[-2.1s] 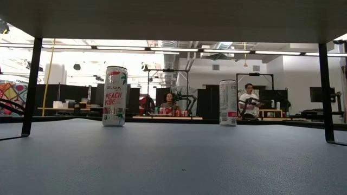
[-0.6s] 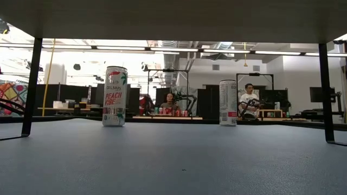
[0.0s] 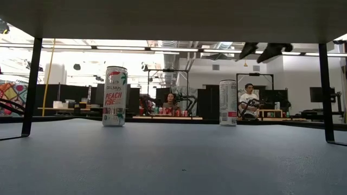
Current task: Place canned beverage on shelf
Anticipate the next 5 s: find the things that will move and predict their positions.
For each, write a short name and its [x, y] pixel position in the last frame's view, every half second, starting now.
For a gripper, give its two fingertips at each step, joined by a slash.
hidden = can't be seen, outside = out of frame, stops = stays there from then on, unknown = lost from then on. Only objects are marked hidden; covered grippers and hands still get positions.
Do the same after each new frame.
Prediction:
white Celsius can: [228, 103] [228, 103] [228, 103] [224, 87] [220, 67] hidden hidden hidden hidden hidden hidden
right gripper: [238, 60]/[256, 63] [222, 72]/[239, 73] [219, 86]/[237, 84] [217, 73]/[235, 70] [215, 53]/[233, 51] outside outside outside outside outside outside

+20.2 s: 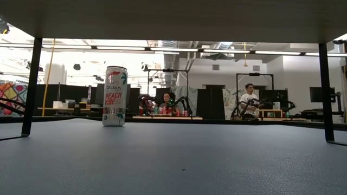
left gripper: outside outside outside outside outside [119, 47]/[120, 48] [121, 55]/[122, 55] [124, 63]/[125, 64] [126, 68]/[127, 69] [122, 73]/[119, 77] [124, 73]/[120, 78]

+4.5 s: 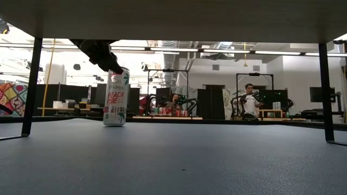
white Celsius Peach Vibe can: [117, 97] [117, 97] [115, 97] [115, 96] [117, 95] [121, 62] [133, 30] [140, 24] [144, 20] stops
left gripper: [122, 73]/[119, 77] [124, 73]/[120, 78] [119, 77]/[117, 82] [118, 84]/[117, 88] [119, 87]/[118, 90] [123, 52]/[121, 58] outside outside outside outside outside

